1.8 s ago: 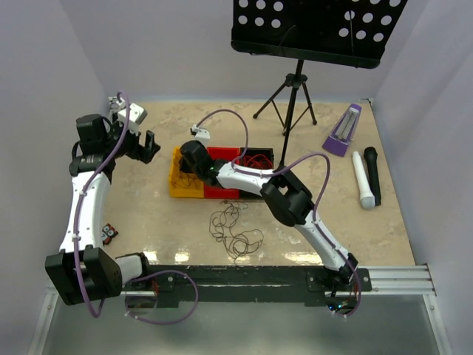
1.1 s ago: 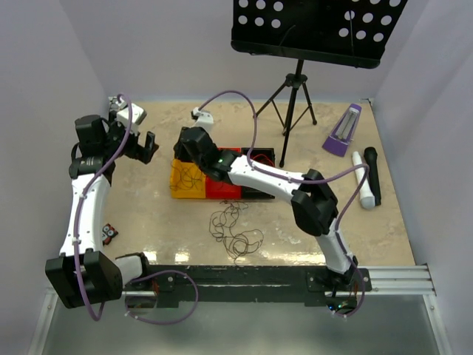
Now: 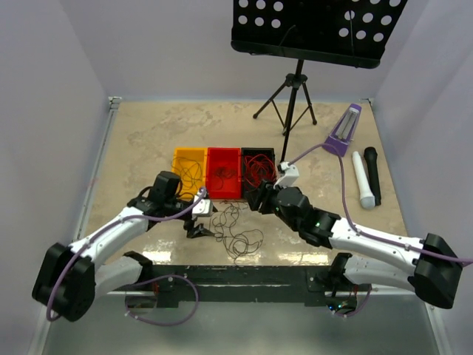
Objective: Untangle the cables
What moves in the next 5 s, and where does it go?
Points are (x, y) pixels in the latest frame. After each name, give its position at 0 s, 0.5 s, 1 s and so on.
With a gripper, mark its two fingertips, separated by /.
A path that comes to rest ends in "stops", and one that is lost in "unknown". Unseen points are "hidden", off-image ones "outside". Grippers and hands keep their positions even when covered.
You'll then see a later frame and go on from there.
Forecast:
thin black cable: (230, 225) (230, 225) (230, 225) (230, 225) (229, 225) (228, 229) (226, 235) (223, 238) (221, 240) (220, 240) (219, 234)
thin black cable: (241, 238) (241, 238) (241, 238) (241, 238) (241, 239) (239, 242) (237, 246) (233, 249) stops
thin dark brown cable: (231, 219) (231, 219) (231, 219) (231, 219) (230, 220) (228, 226) (226, 234) (223, 239) (221, 241) (220, 241) (220, 237)
robot's left gripper: (217, 212)/(214, 234) (219, 198)/(218, 221) (216, 199)/(215, 223) (214, 202)/(213, 226) (214, 198)/(214, 222) (213, 197)/(213, 220) (215, 205)/(215, 230) (218, 207)/(217, 226) (215, 212)/(209, 231) (215, 224)/(214, 228) (215, 218)/(215, 218)
robot's right gripper: (245, 194)/(255, 193) (233, 211)/(243, 211) (228, 208)/(237, 209) (224, 204)/(225, 204) (224, 218)/(232, 215) (222, 225)/(225, 224) (226, 236)/(227, 236) (221, 241)/(221, 241) (219, 245)/(219, 245) (216, 241)/(216, 241) (217, 238)/(217, 238)

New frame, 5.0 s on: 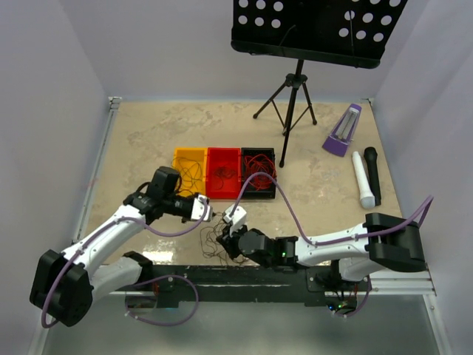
thin black cable: (220, 235) (212, 214) (197, 194) (179, 174) (181, 182) (184, 191) (193, 200) (190, 193) (190, 197) (189, 196) (189, 191)
thin black cable: (229, 249) (225, 241) (205, 225) (177, 204) (179, 215) (183, 226) (204, 240) (198, 226) (203, 235) (199, 233) (200, 229)
thin dark brown cable: (220, 237) (217, 228) (200, 213) (175, 195) (178, 204) (181, 214) (199, 226) (196, 214) (198, 221) (196, 220) (199, 213)
robot's left gripper: (214, 215)/(214, 215) (199, 171)/(199, 171) (183, 147)/(183, 147) (171, 129)/(171, 129) (175, 137)/(175, 137) (179, 144)/(179, 144) (177, 148)/(177, 148) stops
robot's right gripper: (217, 238)/(217, 238) (229, 238)/(229, 238) (224, 237)/(238, 234) (229, 233)/(243, 230) (221, 216)/(234, 203) (205, 209)/(221, 195) (192, 208)/(202, 193) (202, 208)/(214, 192) (198, 212)/(210, 196) (195, 207)/(197, 203) (198, 210)/(206, 199)

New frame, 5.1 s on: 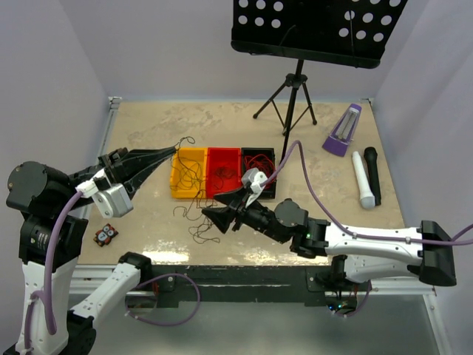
thin black cable: (189, 189) (188, 196) (191, 192) (193, 188) (186, 173) (151, 145) (136, 141) (169, 162) (168, 169) (161, 162) (79, 73)
thin black cable: (202, 229) (199, 231) (203, 234) (207, 237) (212, 236) (209, 235) (205, 241) (211, 250) (211, 251) (211, 251) (214, 254)
thin dark brown cable: (201, 212) (196, 218) (202, 220) (208, 220) (214, 217) (202, 213) (187, 217) (203, 225) (202, 227) (205, 229) (220, 234)
robot's left gripper: (175, 147)/(175, 147) (175, 146)/(175, 146) (175, 147)/(175, 147) (170, 139)/(170, 139) (133, 107)/(133, 107) (74, 67)/(74, 67) (72, 70)/(72, 70) (134, 101)/(134, 101) (135, 106)/(135, 106) (123, 105)/(123, 105) (2, 31)/(2, 31)
robot's right gripper: (202, 210)/(212, 197) (203, 218)/(213, 204) (189, 206)/(195, 198) (203, 203)/(203, 203) (225, 220)/(225, 220) (236, 230)/(236, 230) (239, 232)/(240, 232) (225, 216)/(240, 207) (200, 236)/(211, 219) (195, 226)/(195, 226) (213, 226)/(213, 226)

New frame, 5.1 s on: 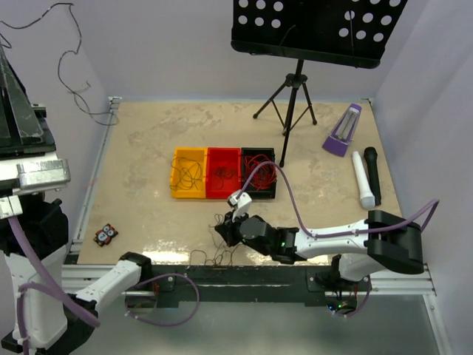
thin black cable: (65, 58) (137, 119) (166, 133) (190, 145) (190, 149) (187, 142) (185, 148) (188, 155) (189, 160) (190, 164) (190, 168)
thin black cable: (215, 254) (225, 254) (231, 252) (235, 249) stops
thin dark brown cable: (222, 235) (228, 226) (228, 226) (228, 227) (228, 227) (228, 228) stops
robot's left gripper: outside (100, 64)/(100, 64) (172, 107)/(172, 107) (177, 111)/(177, 111) (175, 108)/(175, 108) (163, 98)/(163, 98) (164, 108)/(164, 108) (172, 121)/(172, 121) (178, 130)/(178, 130) (182, 157)/(182, 157) (179, 168)/(179, 168)
robot's right gripper: (216, 227)/(216, 227) (228, 223)/(228, 223) (232, 221)/(232, 221) (236, 225)/(236, 225) (236, 226)/(236, 226) (236, 227)/(236, 227) (237, 228)/(237, 228) (236, 228)/(236, 228) (235, 229)/(235, 229) (235, 229)/(235, 229) (228, 237)/(241, 232)

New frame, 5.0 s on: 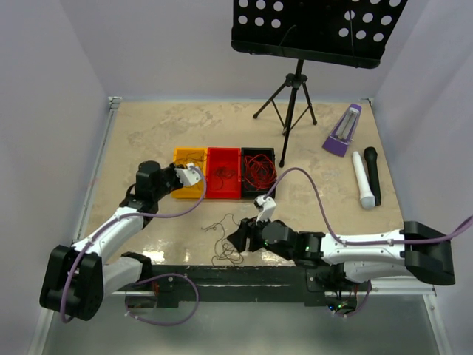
robot's left gripper: (179, 169)/(179, 169) (181, 173)/(181, 173) (178, 172)/(178, 172) (181, 176)/(189, 183) (170, 165)/(181, 174) (157, 151)/(176, 164) (153, 144)/(173, 157) (195, 176)/(199, 201) (227, 207)/(224, 230) (229, 205)/(231, 223) (233, 209)/(235, 224)
robot's right gripper: (228, 237)/(241, 231) (223, 184)/(237, 182) (201, 167)/(214, 167) (196, 159)/(202, 159) (185, 168)/(185, 168) (183, 180)/(193, 177) (183, 166)/(197, 161) (220, 195)/(233, 190) (244, 209)/(255, 206) (250, 204)/(261, 201) (259, 194)/(270, 193)

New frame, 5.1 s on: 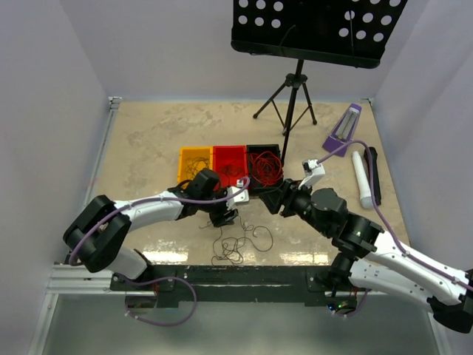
thin dark brown cable: (228, 231) (234, 218) (240, 202) (216, 181) (200, 165) (199, 164) (199, 170) (199, 172) (199, 173) (198, 171) (197, 169)
robot's left gripper: (231, 209)/(234, 223) (231, 215)/(231, 215) (238, 174)/(238, 175) (204, 140)/(204, 140) (187, 141)/(187, 141) (178, 134)/(178, 134) (192, 152)/(192, 152) (196, 159)/(196, 159) (197, 168)/(200, 169) (193, 147)/(212, 157) (180, 122)/(205, 134)
robot's right gripper: (260, 194)/(271, 192) (264, 194)/(276, 193) (251, 205)/(267, 200) (249, 203)/(264, 197) (252, 202)/(267, 196) (252, 204)/(266, 198) (250, 206)/(265, 200) (249, 205)/(264, 200) (248, 206)/(263, 201) (243, 212)/(260, 205) (227, 260)/(244, 245)

